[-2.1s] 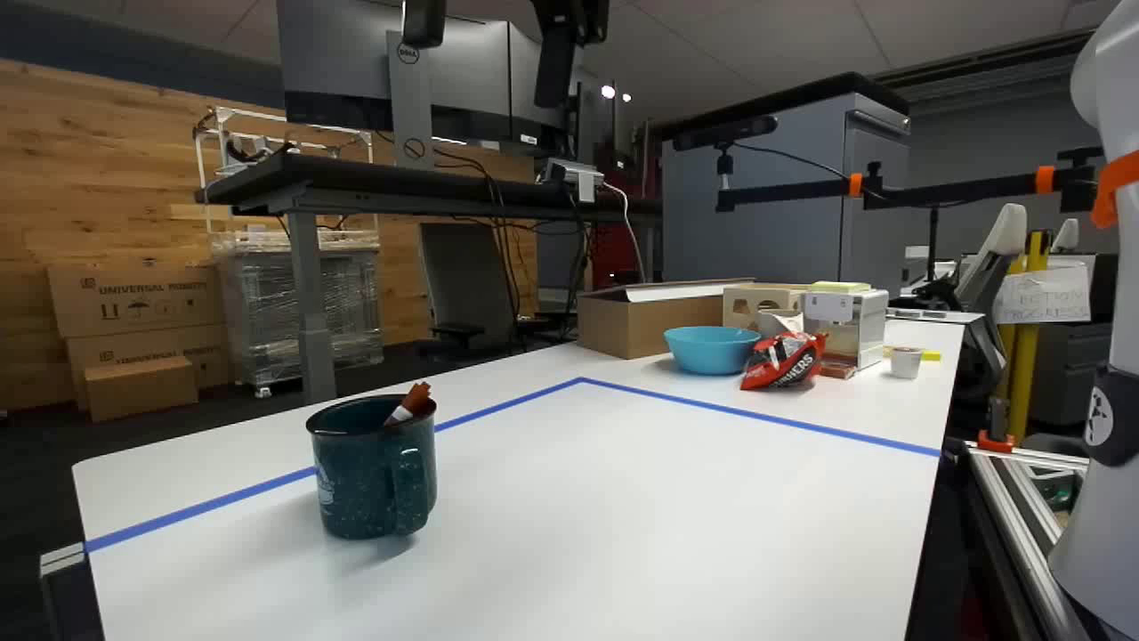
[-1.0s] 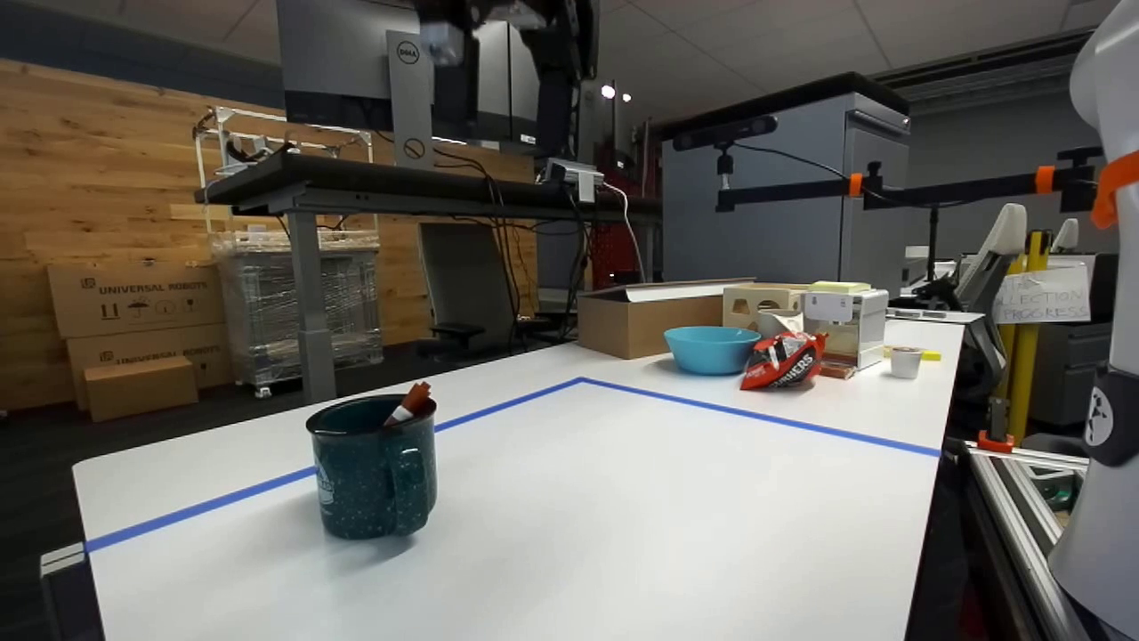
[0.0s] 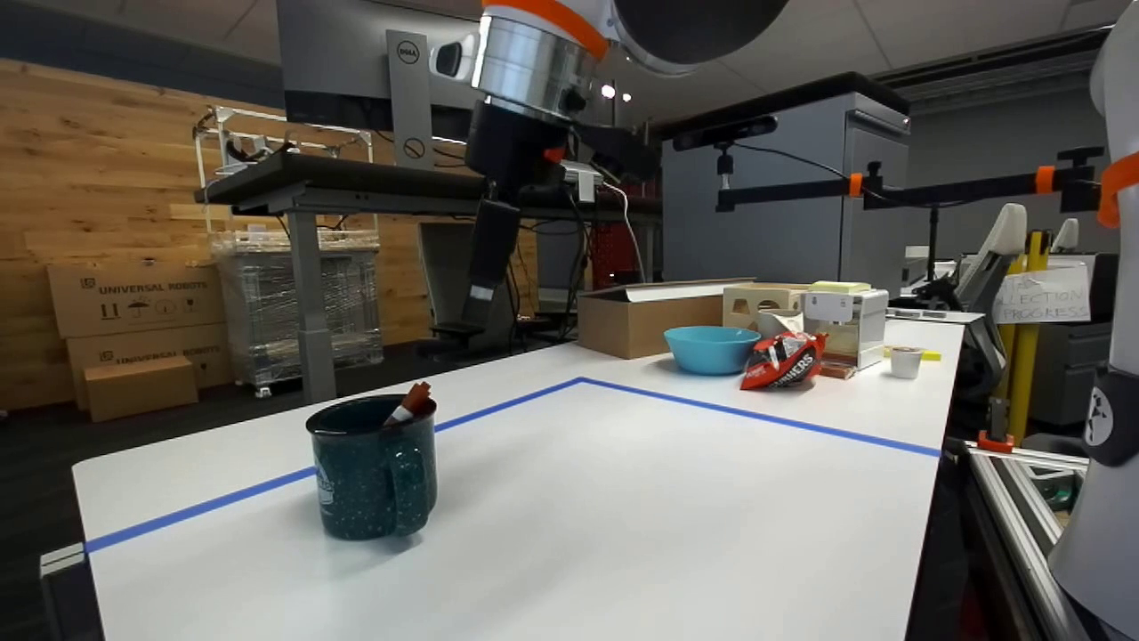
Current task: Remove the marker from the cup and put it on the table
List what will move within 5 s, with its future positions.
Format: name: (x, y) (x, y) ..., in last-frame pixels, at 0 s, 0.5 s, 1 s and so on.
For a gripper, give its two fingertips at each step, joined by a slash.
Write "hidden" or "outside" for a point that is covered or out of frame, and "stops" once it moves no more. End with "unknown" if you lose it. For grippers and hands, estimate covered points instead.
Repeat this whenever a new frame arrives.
gripper: (482, 284)/(474, 320) (471, 283)/(463, 321) (464, 305)/(457, 345) (430, 341)/(417, 385) (430, 397)/(420, 447) (428, 398)/(418, 449) (426, 383)/(416, 434) (447, 365)/(438, 411) (441, 343)/(437, 387) (421, 370)/(415, 414) (403, 391)/(400, 408)

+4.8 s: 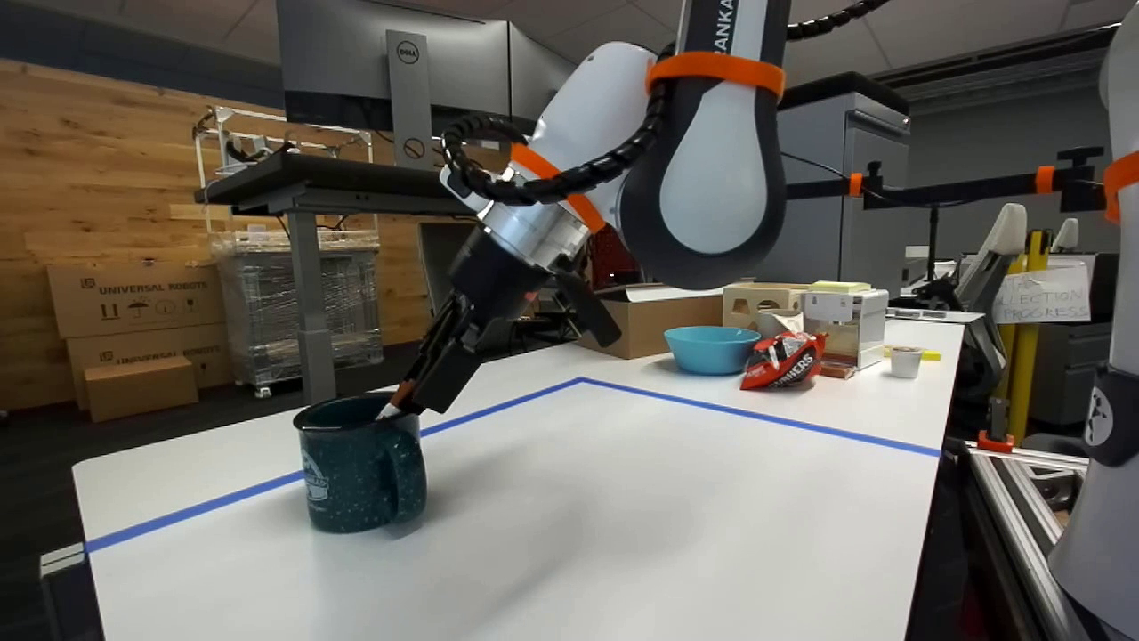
red and white Expo marker: (367, 434) (353, 434) (352, 424) (351, 399) (355, 405) (405, 381) (472, 367) (478, 433) (467, 508) (461, 547) (451, 566)
gripper: (408, 388)/(403, 416) (402, 392)/(400, 404) (407, 375)/(405, 387) (395, 351)/(392, 364) (401, 363)/(399, 379) (451, 347)/(450, 366) (528, 312)/(528, 335) (535, 393)/(535, 413) (530, 475)/(530, 493) (561, 528)/(563, 564) (588, 476)/(592, 561)

